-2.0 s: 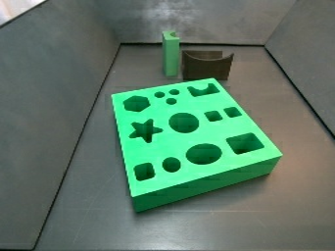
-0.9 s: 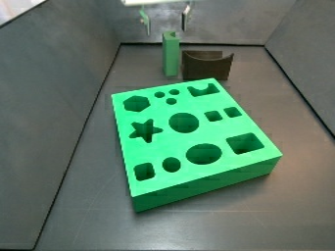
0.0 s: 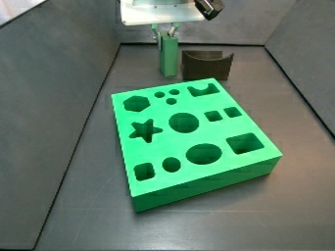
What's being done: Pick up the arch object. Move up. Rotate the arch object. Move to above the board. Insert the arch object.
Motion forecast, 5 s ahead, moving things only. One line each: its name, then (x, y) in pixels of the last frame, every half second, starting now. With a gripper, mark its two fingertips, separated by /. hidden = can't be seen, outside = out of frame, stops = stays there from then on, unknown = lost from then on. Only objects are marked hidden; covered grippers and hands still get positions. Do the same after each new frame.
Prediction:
green arch block: (169, 54) (170, 53) (169, 40) (164, 26) (156, 11) (152, 3) (150, 7) (149, 16) (150, 33) (150, 51) (151, 58)
gripper: (173, 49)/(160, 50) (173, 48)/(160, 49) (173, 39)/(160, 41) (169, 24)/(154, 25) outside outside outside (154, 12)/(138, 11) (155, 38)/(140, 38) (155, 53)/(141, 53) (162, 54)/(135, 53)

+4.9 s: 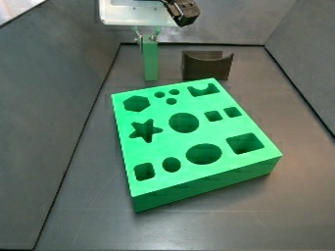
green arch block: (151, 58) (151, 58) (151, 58) (151, 58) (151, 58) (151, 58) (151, 58) (151, 58) (151, 57) (151, 51) (151, 35)
gripper: (156, 53)/(141, 53) (165, 42)/(132, 42) (164, 26)/(130, 25) (162, 28)/(132, 23) (159, 30)/(136, 22) (154, 31)/(140, 21) (148, 31)/(146, 20) (145, 38)/(147, 26) (146, 59)/(148, 46) (148, 56)/(149, 50) (146, 37)/(147, 30)

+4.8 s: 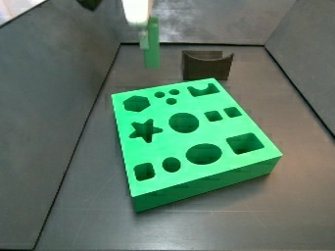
green arch block: (151, 43) (151, 22) (150, 5) hidden hidden hidden hidden hidden hidden hidden (202, 6)
gripper: (147, 45)/(148, 39) (145, 20)/(146, 14) outside outside outside outside outside outside outside outside outside

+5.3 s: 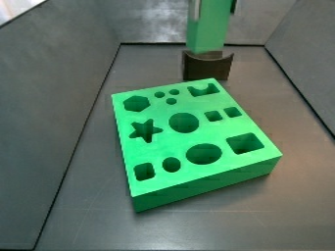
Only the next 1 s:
green arch block: (208, 19) (210, 51) (209, 60)
gripper: (224, 14)/(204, 18) (222, 55)/(204, 58) (221, 63)/(203, 66)

